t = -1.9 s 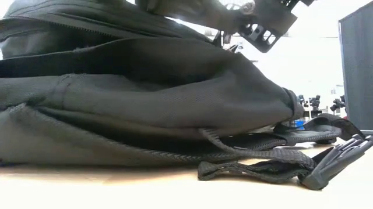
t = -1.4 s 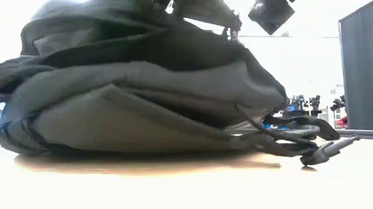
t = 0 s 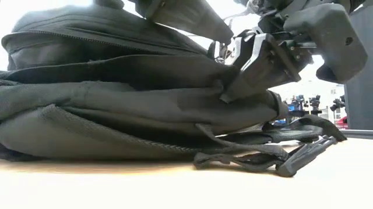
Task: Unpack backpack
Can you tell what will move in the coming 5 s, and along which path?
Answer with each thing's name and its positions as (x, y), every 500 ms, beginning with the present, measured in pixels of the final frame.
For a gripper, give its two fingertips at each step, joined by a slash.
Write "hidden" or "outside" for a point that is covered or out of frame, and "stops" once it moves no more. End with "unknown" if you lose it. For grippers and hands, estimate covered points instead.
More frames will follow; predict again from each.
black backpack: (133, 88) (153, 93) (194, 105) (192, 104) (190, 103) (189, 103) (190, 103) (192, 101) (194, 100) (203, 88) (203, 95)
left gripper: (228, 44)/(233, 36) (184, 34)/(189, 26) (66, 17)/(71, 8) (132, 46)/(137, 38) (198, 75)/(202, 69) (225, 80)/(229, 74) (192, 75)/(196, 70) (151, 75)/(156, 68) (110, 74)/(115, 66) (133, 66)/(139, 59) (134, 67)/(139, 60)
right gripper: (224, 100)/(214, 75) (240, 107)/(236, 98) (280, 109)/(275, 102) (264, 107)/(260, 99) (249, 105)/(245, 96) (243, 103)/(238, 94) (248, 105)/(243, 95) (266, 103)/(261, 94) (283, 102)/(280, 93) (290, 68)/(286, 59) (272, 45)/(268, 41)

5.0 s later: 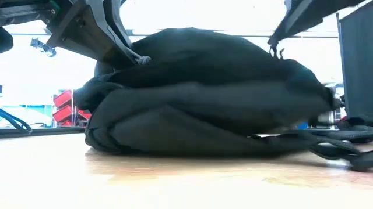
black backpack: (203, 95) (207, 98) (214, 99) (220, 97) (253, 80) (274, 78) (277, 82) (278, 86) (280, 88) (288, 79) (296, 70)
left gripper: (134, 67)/(139, 60) (142, 65)/(147, 58) (161, 55)/(166, 48) (175, 33)/(180, 25) (152, 43)/(157, 36) (138, 54)/(143, 47) (140, 57)/(145, 50) (145, 59)/(150, 52) (147, 58)/(152, 52) (138, 48)/(143, 42) (129, 37)/(134, 33)
right gripper: (272, 45)/(268, 41) outside (171, 58)/(167, 47) (198, 56)/(193, 47) (268, 29)/(263, 21) (302, 27)/(297, 20) (259, 37)/(255, 29) (200, 48)/(197, 40) (153, 57)/(150, 49) outside outside

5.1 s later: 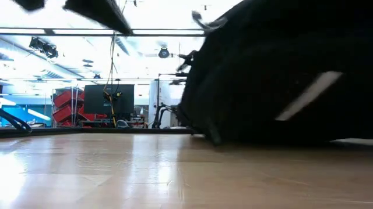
black backpack: (297, 69) (300, 68) (303, 68) (306, 67) (309, 67) (312, 67) (314, 67) (313, 66) stops
left gripper: (128, 35)/(132, 31) (150, 35)/(154, 27) (173, 35)/(176, 23) (195, 34)/(199, 19) (189, 63)/(192, 51) (182, 91)/(185, 83) (180, 110)/(183, 104) (198, 88)/(201, 80) (216, 67)/(219, 56) (215, 70)/(218, 62) (197, 106)/(200, 101)

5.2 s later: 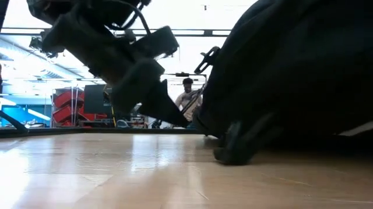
black backpack: (312, 65) (310, 65) (296, 74) (278, 85) (266, 100) (262, 109) stops
left gripper: (186, 128)/(189, 123) (177, 109)/(180, 105) (154, 81)/(152, 73) (127, 51)/(120, 38) (115, 38)/(105, 23) (114, 38)/(103, 23) (118, 34)/(111, 20) (126, 27)/(123, 16) (134, 20)/(136, 12) outside (93, 33)/(94, 28)
right gripper: outside outside outside (238, 66)/(233, 60) (233, 85)/(227, 80) (223, 97)/(218, 92) (240, 78)/(236, 73) (276, 46)/(272, 42) (312, 14)/(308, 11) outside (304, 19)/(304, 15)

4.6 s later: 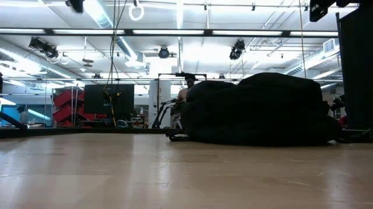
left gripper: outside (93, 33)/(94, 28) (95, 42)/(96, 38) (98, 46)/(97, 42) stops
right gripper: outside (304, 19)/(304, 15) (295, 46)/(295, 42) (291, 55)/(290, 51) stops

